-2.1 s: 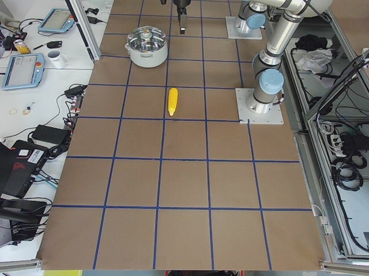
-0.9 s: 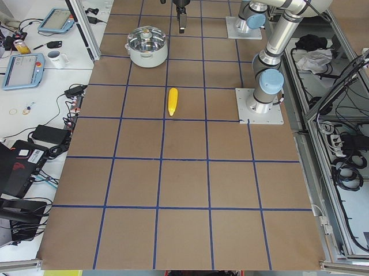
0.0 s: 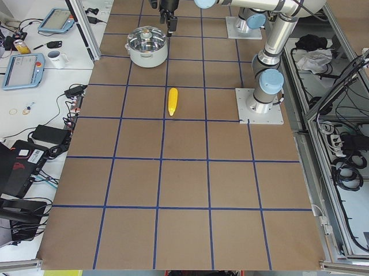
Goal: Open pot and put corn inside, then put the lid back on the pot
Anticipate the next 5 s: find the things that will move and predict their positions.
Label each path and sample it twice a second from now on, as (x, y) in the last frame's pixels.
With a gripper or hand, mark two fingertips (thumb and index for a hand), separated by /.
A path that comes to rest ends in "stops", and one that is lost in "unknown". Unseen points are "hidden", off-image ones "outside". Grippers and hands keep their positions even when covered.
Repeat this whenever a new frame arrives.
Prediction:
robot's left gripper: (168, 37)/(162, 25) (175, 44)/(163, 34) (181, 60)/(165, 55) (183, 66)/(166, 68) (181, 74)/(165, 76) (180, 85)/(164, 87) (180, 91)/(165, 92) (178, 97)/(163, 97) (179, 98)/(164, 98) stops

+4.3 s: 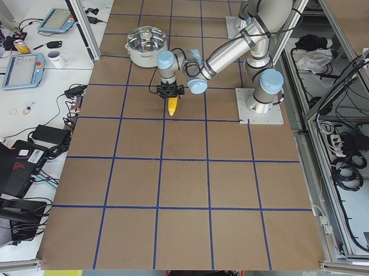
human hand: outside outside outside outside outside outside outside outside (13, 16)/(15, 22) (16, 20)/(17, 25) (20, 24)/(19, 29)
robot's left gripper: (179, 98)/(165, 99) (181, 99)/(166, 99) (181, 99)/(167, 100) (181, 99)/(167, 100) (182, 100)/(167, 100) (181, 100)/(168, 101) (178, 101)/(171, 101) stops
robot's right gripper: outside outside outside outside outside outside outside outside outside outside (144, 25)/(145, 18)

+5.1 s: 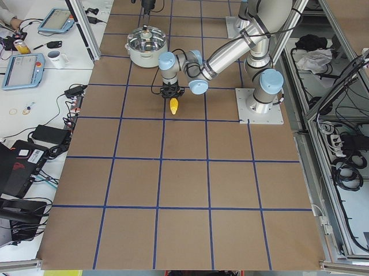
yellow corn cob: (174, 100) (175, 98) (176, 97) (176, 95) (167, 84) (158, 69) (149, 52) (141, 35) stops
glass pot lid: (146, 38) (146, 36) (146, 35) (146, 32) (156, 9) hidden hidden hidden hidden hidden hidden
robot's left gripper: (177, 100)/(172, 100) (177, 99)/(172, 100) (178, 98)/(174, 99) (180, 94)/(175, 95) (171, 85)/(166, 86) (160, 64)/(154, 64) (155, 44)/(150, 43) (144, 36)/(139, 34) (142, 34)/(137, 33) (144, 34)/(139, 34) (145, 34)/(141, 33)
robot's right gripper: (144, 30)/(145, 22) (144, 36)/(145, 28) (144, 37)/(145, 31) (143, 30)/(143, 25) (150, 4)/outside outside outside stops

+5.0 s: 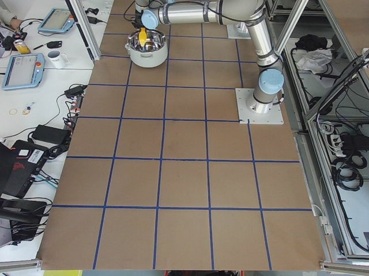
yellow corn cob: (142, 33) (144, 38) (145, 42) (146, 46) stops
robot's left gripper: (145, 34)/(141, 33) (146, 35)/(141, 35) (146, 36)/(141, 35) (150, 34)/(136, 32) (150, 28)/(135, 25) (153, 28)/(137, 24) (161, 41)/(146, 35) (166, 50)/(153, 43) stops
robot's right gripper: outside outside outside outside outside outside (151, 12)/(152, 8) (147, 28)/(148, 23) (145, 34)/(146, 29) stops

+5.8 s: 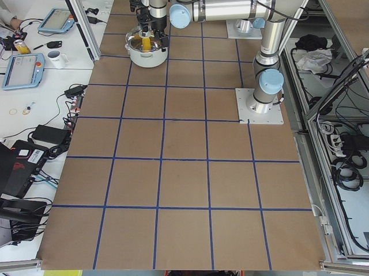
robot's left gripper: (164, 52)/(157, 41) (170, 47)/(167, 37) (176, 43)/(173, 33) (176, 42)/(175, 32) (177, 39)/(176, 28) (178, 35)/(178, 24) stops
robot's right gripper: (143, 36)/(143, 31) (143, 36)/(143, 31) (143, 36)/(143, 31) (143, 36)/(144, 31) (144, 36)/(144, 31) (144, 36)/(144, 31) (145, 36)/(145, 32) (145, 37)/(145, 32) (145, 36)/(145, 28) (151, 16)/(152, 7) outside

